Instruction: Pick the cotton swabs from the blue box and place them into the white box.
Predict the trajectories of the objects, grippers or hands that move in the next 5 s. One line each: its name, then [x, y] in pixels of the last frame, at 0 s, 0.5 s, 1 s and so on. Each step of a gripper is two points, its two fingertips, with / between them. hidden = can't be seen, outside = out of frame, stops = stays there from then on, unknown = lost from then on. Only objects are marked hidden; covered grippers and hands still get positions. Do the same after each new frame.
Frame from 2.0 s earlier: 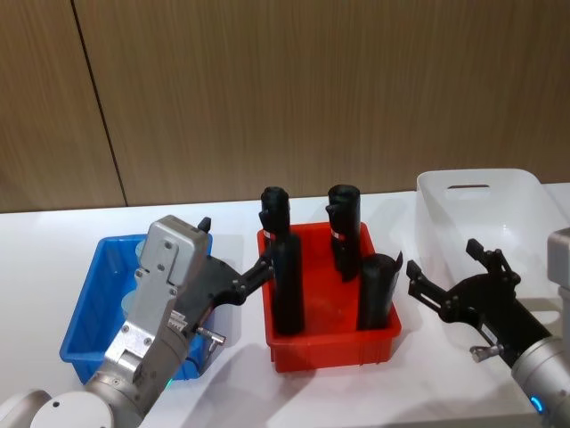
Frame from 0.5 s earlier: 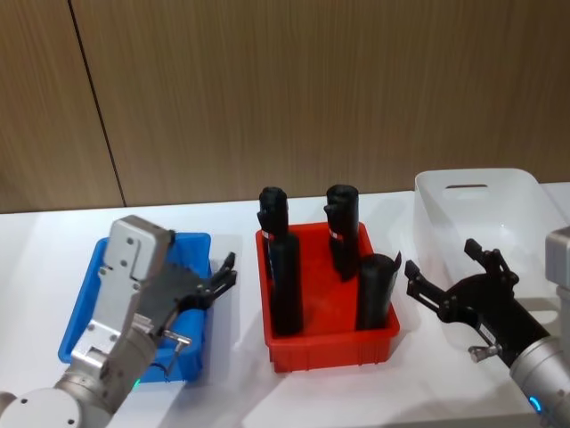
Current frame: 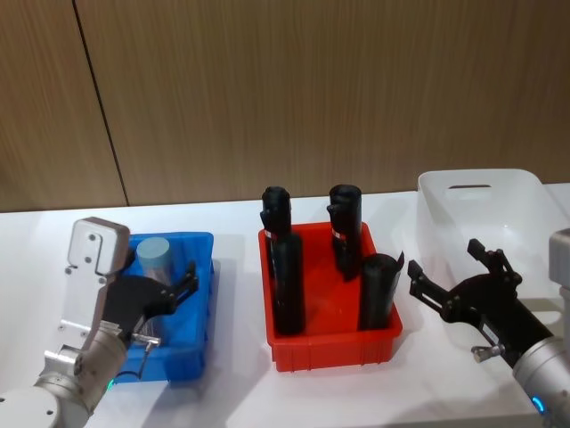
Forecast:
cotton swab jar with blue lid: [142, 318] [142, 318] [142, 318] [142, 318] [142, 318] [144, 311] [157, 282] [185, 256] [219, 248] [256, 253] [281, 262]
robot's left gripper: [128, 260]/[185, 273] [107, 282]/[163, 289] [104, 293]/[158, 298] [110, 299]/[162, 303] [116, 305]/[162, 307] [122, 302]/[156, 304] [136, 266]/[170, 273] [168, 235]/[201, 249] [206, 223]/[236, 242] [243, 226]/[269, 249] [274, 236]/[294, 262]

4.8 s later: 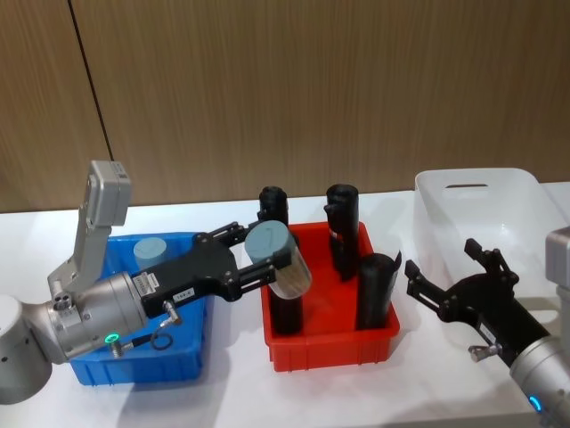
cotton swab jar with blue lid: [278, 259] [286, 266] [293, 272] [296, 275] [295, 275] [294, 276] [294, 276] [296, 276] [295, 274] [293, 274] [331, 257]
robot's left gripper: [266, 232]/[288, 258] [280, 241]/[298, 268] [282, 244]/[300, 272] [283, 246]/[300, 273] [283, 246]/[300, 273] [283, 246]/[300, 273] [283, 246]/[300, 273] [283, 246]/[300, 273] [283, 246]/[300, 273] [279, 241]/[303, 279] [278, 240]/[303, 281]
robot's right gripper: [409, 263]/[467, 243] [409, 263]/[467, 243] [409, 264]/[466, 243] [393, 274]/[447, 246] [363, 292]/[409, 253] [319, 313]/[356, 264] [292, 319]/[325, 267] [282, 317]/[314, 266] [282, 306]/[302, 273] [280, 306]/[300, 273] [307, 290]/[329, 259]

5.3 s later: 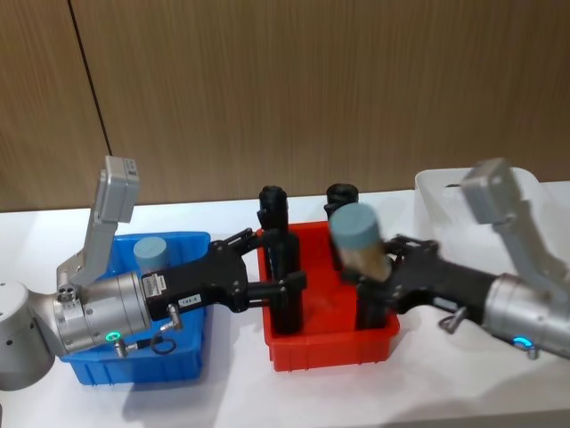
cotton swab jar with blue lid: [360, 244] [435, 214] [473, 219] [484, 256] [477, 267] stops
robot's left gripper: [278, 240]/[303, 281] [278, 240]/[303, 281] [278, 240]/[303, 281] [278, 240]/[303, 281] [277, 241]/[303, 281] [273, 243]/[306, 281] [263, 242]/[303, 279] [250, 240]/[296, 274] [233, 235]/[284, 266] [213, 230]/[269, 257] [206, 228]/[264, 254]
robot's right gripper: [346, 270]/[369, 243] [420, 236]/[447, 214] [459, 225]/[489, 209] [470, 234]/[504, 219] [468, 239]/[514, 220] [447, 248]/[495, 227] [425, 257]/[476, 236] [411, 263]/[467, 242] stops

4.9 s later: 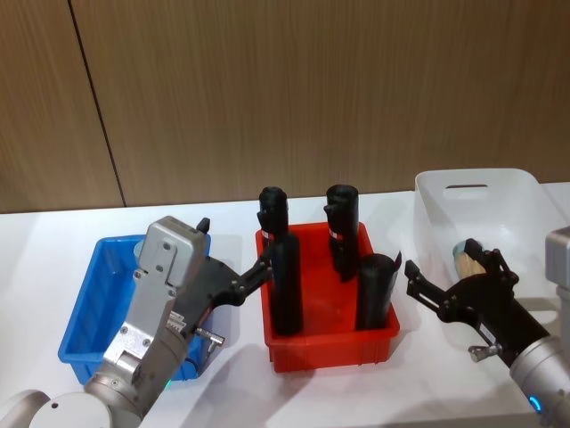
black garbage bag roll: [376, 295] [376, 295] [376, 295] [376, 295] [376, 295] [375, 295] [372, 290] [373, 260] [396, 203] [460, 177] [501, 188]
robot's right gripper: [409, 263]/[467, 243] [397, 277]/[452, 253] [380, 289]/[430, 263] [364, 293]/[411, 266] [350, 289]/[396, 263] [349, 280]/[386, 260] [353, 269]/[378, 255] [351, 229]/[376, 215] [381, 171]/[410, 156] [443, 147]/[474, 134] [485, 158]/[515, 147]

